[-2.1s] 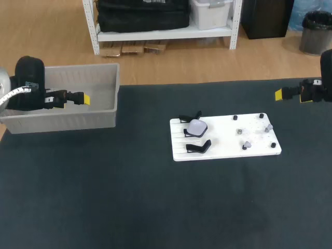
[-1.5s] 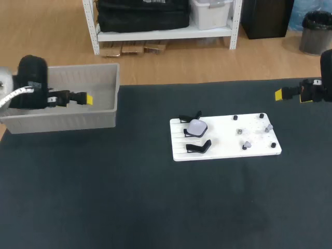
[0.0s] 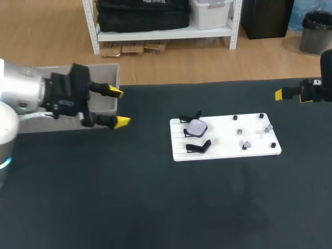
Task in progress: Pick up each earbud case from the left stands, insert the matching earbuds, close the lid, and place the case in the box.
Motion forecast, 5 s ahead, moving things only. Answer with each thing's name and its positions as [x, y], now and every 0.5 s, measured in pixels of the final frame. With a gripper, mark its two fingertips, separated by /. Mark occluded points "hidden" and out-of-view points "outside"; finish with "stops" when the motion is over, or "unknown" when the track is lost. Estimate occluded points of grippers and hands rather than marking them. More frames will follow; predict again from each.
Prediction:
lavender earbud case: [197, 128] [197, 128] [197, 128] [197, 128] [197, 127] [197, 127] [198, 126] [196, 117] [202, 103] [209, 97] [210, 96]
robot's left gripper: [121, 95]/[127, 120] [159, 106]/[163, 130] [180, 116]/[184, 137] [190, 118]/[194, 138] [194, 123]/[197, 136] [195, 125]/[198, 135] [198, 128]/[199, 133] [197, 118]/[198, 123] [204, 104]/[205, 110] [211, 99]/[212, 105] [213, 101]/[213, 107]
robot's right gripper: [278, 98]/[301, 100] [278, 98]/[301, 100] [278, 98]/[301, 100] [278, 98]/[301, 100] [278, 98]/[301, 100] [278, 98]/[301, 100] [278, 98]/[301, 100] [278, 98]/[301, 100] [237, 103]/[260, 102] [219, 107]/[242, 105] [219, 101]/[242, 99]

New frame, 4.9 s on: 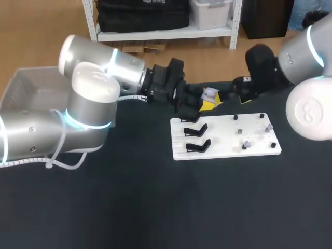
lavender earbud case: [210, 96] [211, 96] [211, 93] [211, 90] stops
lavender earbud: [270, 127] [270, 127] [270, 127] [270, 127] [270, 127] [270, 127] [270, 127] [270, 126] [263, 117] [249, 104] [239, 95]
robot's left gripper: [213, 100]/[213, 106] [214, 99]/[214, 105] [215, 91]/[215, 97] stops
robot's right gripper: [218, 103]/[241, 102] [228, 103]/[252, 96] [251, 121]/[278, 109] [263, 135]/[290, 122] [264, 132]/[277, 127] [265, 134]/[277, 129] [264, 133]/[276, 129] [268, 132]/[273, 130] [264, 124]/[270, 122] [243, 100]/[249, 99] [240, 95]/[246, 93]

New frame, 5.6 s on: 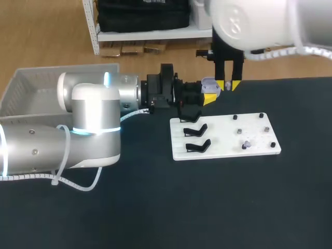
lavender earbud: [228, 85] [220, 81] [213, 81] [214, 83] [213, 86] [214, 86] hidden [215, 87] stops
robot's right gripper: [227, 89]/[233, 89] [219, 83]/[224, 85] [214, 84]/[219, 87] [214, 86]/[219, 88] [214, 89]/[219, 91] [203, 82]/[223, 89] [211, 110]/[246, 118] [229, 136]/[264, 149] [225, 141]/[255, 156] [234, 143]/[255, 155] [240, 146]/[253, 153]

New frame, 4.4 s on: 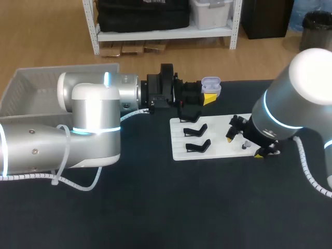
lavender earbud: [247, 145] [247, 145] [247, 145] [247, 145] [247, 143] [246, 140] [237, 113] [225, 90] [213, 75] [208, 77] [208, 82]
robot's right gripper: [232, 142]/[256, 156] [240, 146]/[253, 153] [241, 147]/[253, 153] [243, 145]/[252, 149] [243, 146]/[251, 150] [244, 144]/[249, 147] [236, 119]/[242, 120] [218, 81]/[224, 80] [210, 79]/[215, 77] [204, 81]/[210, 79] [205, 86]/[210, 84]

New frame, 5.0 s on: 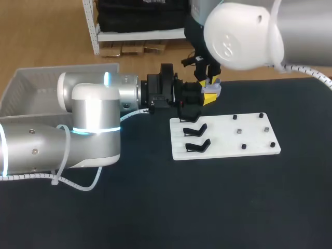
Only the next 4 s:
lavender earbud case: [211, 88] [211, 89] [211, 89] [212, 88] [212, 88] [211, 88] [211, 89] [211, 89] [206, 83]
robot's right gripper: [205, 86]/[210, 84] [205, 87]/[210, 85] [205, 89]/[210, 87] [200, 90]/[212, 85] [200, 90]/[213, 85] [199, 83]/[213, 78] [207, 75]/[221, 71] [208, 81]/[223, 77] [212, 72]/[230, 69]

